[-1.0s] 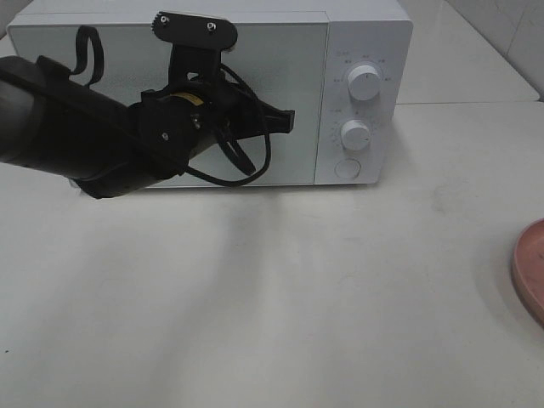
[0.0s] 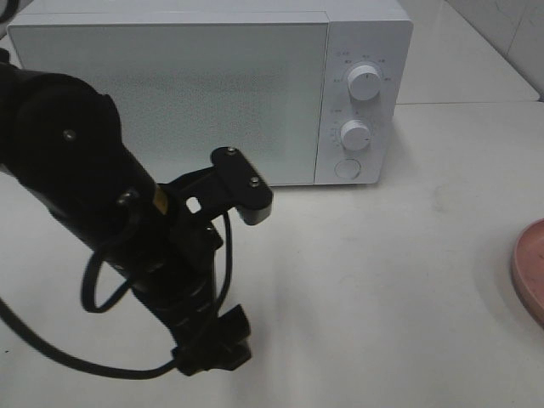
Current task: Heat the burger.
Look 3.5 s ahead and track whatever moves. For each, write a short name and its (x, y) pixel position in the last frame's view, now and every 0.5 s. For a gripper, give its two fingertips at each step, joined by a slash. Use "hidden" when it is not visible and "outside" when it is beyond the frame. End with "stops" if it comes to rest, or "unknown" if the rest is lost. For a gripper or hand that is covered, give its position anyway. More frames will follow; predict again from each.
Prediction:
gripper: (244, 327)/(244, 359) (88, 250)/(76, 265) outside outside outside outside outside outside

